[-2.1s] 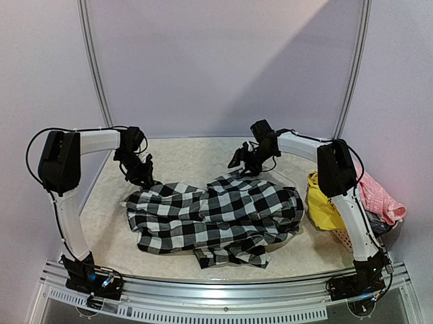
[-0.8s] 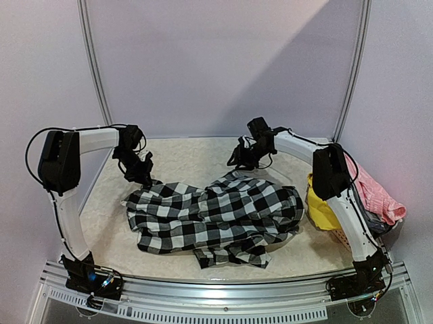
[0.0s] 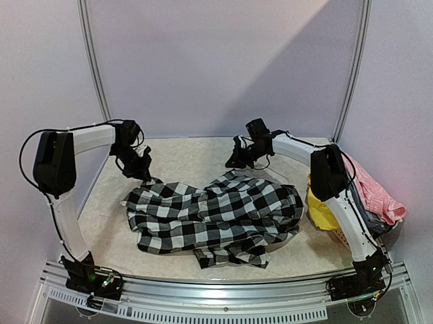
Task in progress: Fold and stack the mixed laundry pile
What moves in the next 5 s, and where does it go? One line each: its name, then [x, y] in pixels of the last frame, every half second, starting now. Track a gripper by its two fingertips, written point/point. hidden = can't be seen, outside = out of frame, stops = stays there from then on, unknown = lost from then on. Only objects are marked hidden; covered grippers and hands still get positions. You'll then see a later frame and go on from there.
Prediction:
black and white checkered shirt: [215, 217] [214, 217] [214, 217] [224, 223] [230, 228] [230, 228] [229, 228] [229, 228] [230, 226] [226, 211] [221, 181]
robot's left gripper: [150, 180]/[150, 180] [144, 167]/[144, 167] [149, 172]/[149, 172] [147, 193]/[147, 193] [148, 193]/[148, 193] [161, 169]/[161, 169] [159, 174]/[159, 174] [160, 175]/[160, 175] [160, 175]/[160, 175] [148, 148]/[148, 148] [123, 107]/[123, 107]
robot's right gripper: [226, 165]/[226, 165] [233, 127]/[239, 129] [227, 176]/[241, 173] [253, 201]/[266, 193] [255, 180]/[272, 177] [248, 178]/[265, 179] [252, 181]/[269, 181] [257, 184]/[265, 184] [258, 183]/[258, 183] [260, 135]/[260, 135] [286, 70]/[286, 70]

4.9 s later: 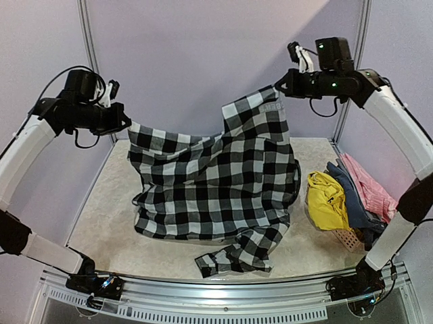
black and white checkered shirt: [219, 184] [227, 173] [234, 185] [237, 192] [237, 190] [237, 189] [237, 190] [237, 190] [233, 187] [233, 176] [229, 160]
robot's left gripper: [130, 123]/[130, 123] [126, 126]/[126, 126] [153, 176]/[153, 176] [151, 184]/[164, 180] [166, 189]/[175, 186] [174, 179]/[180, 177] [173, 183]/[180, 182] [179, 185]/[179, 185] [175, 165]/[175, 165] [156, 141]/[156, 141] [120, 97]/[120, 97]
robot's right gripper: [277, 86]/[277, 86] [296, 75]/[296, 75] [291, 113]/[291, 113] [286, 113]/[286, 113] [280, 105]/[280, 105] [275, 102]/[275, 102] [271, 103]/[271, 103] [269, 106]/[269, 106] [271, 106]/[271, 106] [292, 81]/[292, 81] [332, 45]/[332, 45]

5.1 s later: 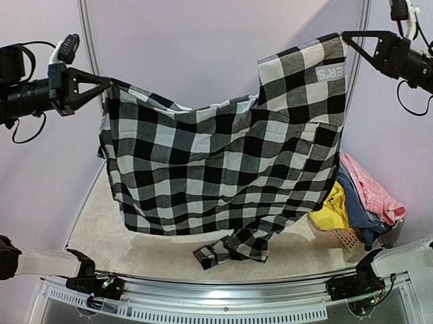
black and white checkered shirt: [227, 155] [235, 147] [227, 159] [226, 152] [230, 113] [235, 101] [221, 158] [210, 217] stops
robot's left gripper: [109, 82]/[109, 82] [109, 47]/[109, 47] [148, 114]/[148, 114] [147, 110]/[147, 110] [111, 37]/[111, 37] outside [127, 33]/[127, 33] [158, 157]/[167, 149] [138, 140]/[155, 132] [149, 180]/[165, 176] [156, 187]/[171, 183]
robot's right gripper: [345, 34]/[345, 34] [374, 8]/[374, 8] [296, 88]/[296, 88] [292, 67]/[292, 67] outside outside outside [249, 112]/[270, 107] [259, 128]/[279, 125] [257, 164]/[267, 163] [255, 180]/[265, 179]

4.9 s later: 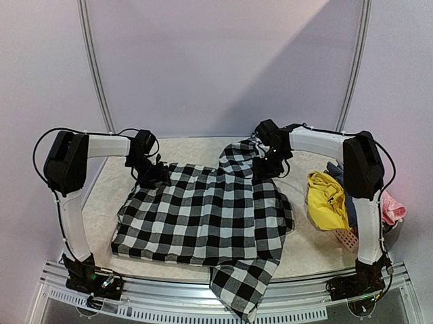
black and white checkered shirt: [210, 219] [212, 213] [216, 204] [219, 197] stops
robot's left gripper: [155, 188]/[170, 184] [156, 180]/[170, 176] [160, 175]/[172, 168] [161, 170]/[173, 162] [145, 157]/[160, 149] [138, 185]/[156, 182] [139, 200]/[156, 200] [142, 211]/[157, 213] [142, 212]/[157, 215] [142, 212]/[157, 215] [146, 208]/[159, 210]
robot's right gripper: [255, 178]/[264, 178] [259, 178]/[268, 177] [264, 162]/[272, 163] [267, 142]/[275, 145] [265, 110]/[280, 114] [253, 162]/[272, 160] [254, 226]/[276, 220] [252, 263]/[275, 255] [254, 284]/[275, 276] [265, 275]/[274, 272] [258, 258]/[258, 258]

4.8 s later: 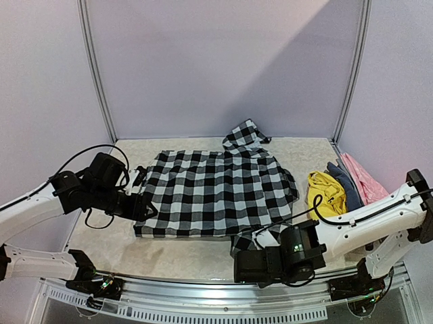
robot's left gripper: [144, 211]/[157, 213] [149, 204]/[162, 207] [149, 206]/[162, 210] [146, 207]/[159, 211] [145, 208]/[158, 212] [145, 209]/[158, 213] [150, 206]/[163, 209] [157, 205]/[172, 207] [152, 201]/[170, 203] [141, 207]/[159, 211] [137, 205]/[155, 209]
robot's right gripper: [265, 267]/[265, 267] [261, 250]/[270, 246] [250, 284]/[272, 279] [253, 287]/[268, 285] [256, 275]/[256, 275] [251, 233]/[251, 233] [265, 196]/[265, 196] [266, 192]/[270, 192] [273, 188]/[288, 189] [246, 225]/[266, 226] [232, 223]/[257, 226]

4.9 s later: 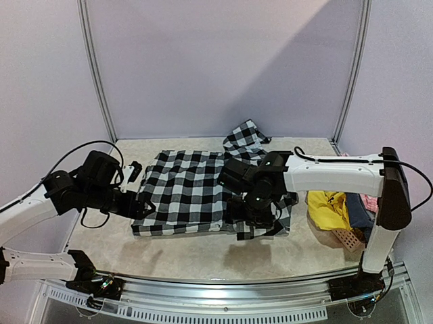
black and white checkered shirt: [216, 191] [216, 191] [216, 191] [217, 193] [218, 197] [218, 200] [218, 199] [218, 196] stops
robot's left gripper: [137, 205]/[155, 209] [138, 207]/[156, 212] [138, 207]/[156, 212] [134, 208]/[154, 211] [113, 212]/[138, 209] [105, 222]/[129, 217] [104, 233]/[125, 227] [119, 240]/[134, 232] [126, 234]/[139, 221] [133, 234]/[140, 226] [138, 225]/[138, 225]
robot's right gripper: [231, 222]/[256, 226] [237, 215]/[260, 220] [251, 224]/[253, 224] [257, 226]/[258, 226] [249, 265]/[250, 265] [262, 293]/[263, 293] [251, 255]/[252, 255] [256, 224]/[257, 224] [263, 216]/[264, 217] [267, 214]/[268, 214] [273, 204]/[274, 205]

